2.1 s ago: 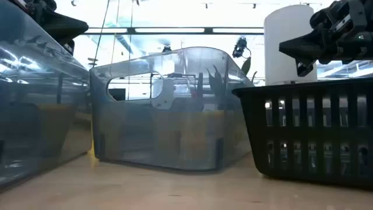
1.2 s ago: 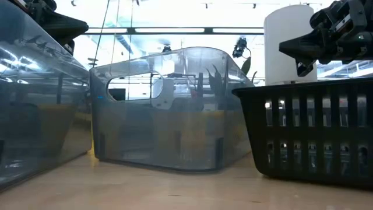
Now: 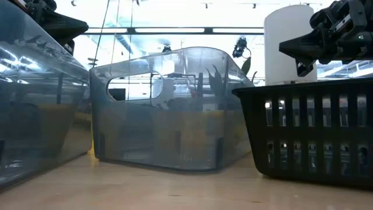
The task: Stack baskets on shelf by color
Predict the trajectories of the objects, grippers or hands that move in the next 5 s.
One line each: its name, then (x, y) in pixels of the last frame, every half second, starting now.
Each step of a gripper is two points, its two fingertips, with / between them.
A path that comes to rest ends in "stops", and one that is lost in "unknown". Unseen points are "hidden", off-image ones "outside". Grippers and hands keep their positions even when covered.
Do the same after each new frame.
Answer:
robot's right gripper: (278, 47)/(277, 49) (278, 40)/(277, 42) outside/(284, 1) (233, 1)/(233, 4) (193, 39)/(194, 42) (167, 61)/(174, 68) (133, 32)/(151, 51) (117, 34)/(141, 57) (127, 53)/(149, 69) (117, 45)/(141, 62) (128, 89)/(152, 102)

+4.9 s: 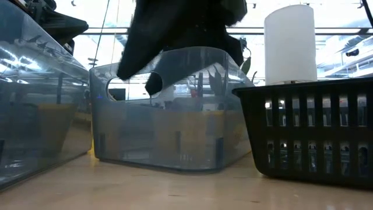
clear plastic bin: (172, 109) (174, 110) (170, 111) (171, 90) (204, 60) (255, 33) (292, 30) (328, 61) (338, 77) (341, 87) (342, 100)
robot's right gripper: (125, 82)/(148, 96) (141, 104)/(160, 115) (151, 112)/(154, 114) (155, 80)/(155, 80) (177, 16)/(177, 17) (260, 14)/(260, 15) (301, 12)/(301, 12) (339, 44)/(339, 44) (353, 60)/(352, 60) (369, 62)/(367, 63) (366, 38)/(359, 47)

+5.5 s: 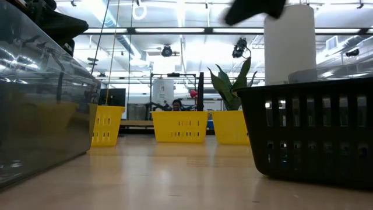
clear plastic bin: (44, 99) (44, 99) (44, 99) (44, 99) (44, 99) (53, 101) (105, 69) (167, 29) (238, 19) (301, 31) (328, 50)
robot's right gripper: outside/(221, 27) outside outside outside outside outside outside outside outside (312, 13)/(312, 13) (343, 41)/(343, 41)

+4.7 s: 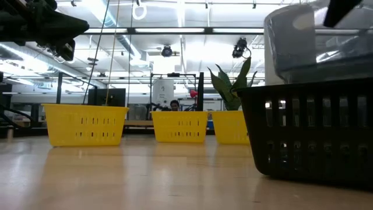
clear plastic bin: (343, 113) (337, 112) (335, 111) (335, 111) (335, 111) (335, 111) (335, 111) (328, 89) (296, 54) (233, 27) (176, 22)
clear plastic bin: (323, 41) (331, 57) (335, 68) (335, 77) (335, 86) (335, 87) (335, 88) (328, 66) (297, 34) (235, 14) (178, 13)
black slotted basket: (309, 132) (303, 133) (301, 133) (301, 133) (301, 133) (301, 133) (301, 133) (292, 131) (282, 130) stops
robot's right gripper: (329, 27)/(329, 27) (348, 41)/(348, 41) (357, 41)/(355, 45) (335, 28)/(334, 34) (324, 32)/(324, 42) (328, 78)/(328, 86) (336, 99)/(335, 100) (342, 98)/(342, 98) (303, 13)/(303, 15) outside outside

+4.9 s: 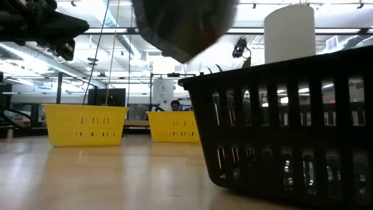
clear plastic bin: (184, 21) (148, 27) (157, 42) (161, 67) (162, 68) (166, 84) (173, 94) (178, 99) stops
clear plastic bin: (185, 12) (150, 19) (158, 35) (163, 62) (164, 63) (167, 79) (174, 89) (178, 94) stops
robot's right gripper: outside outside (149, 11)/(149, 12) (154, 65)/(154, 65) (153, 51)/(153, 52) (159, 85)/(159, 85) (167, 90)/(167, 90) (171, 95)/(172, 95) (173, 95)/(173, 95) (171, 88)/(173, 88) (167, 65)/(170, 65)

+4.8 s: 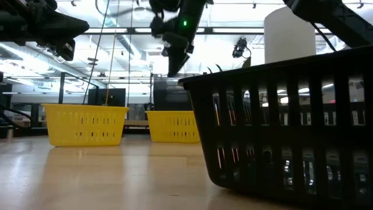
yellow slotted basket: (175, 127) (175, 127) (175, 127) (176, 125) (176, 117) (196, 94) (223, 87) (232, 101) hidden hidden hidden
robot's right gripper: (168, 77)/(171, 77) (172, 66)/(175, 68) (169, 95)/(172, 98) (165, 124)/(169, 123) (168, 122)/(169, 122) (183, 88)/(183, 88) (220, 89)/(220, 89) (229, 102)/(229, 101) (224, 93)/(226, 92) (137, 72)/(141, 74) (98, 50)/(111, 59)

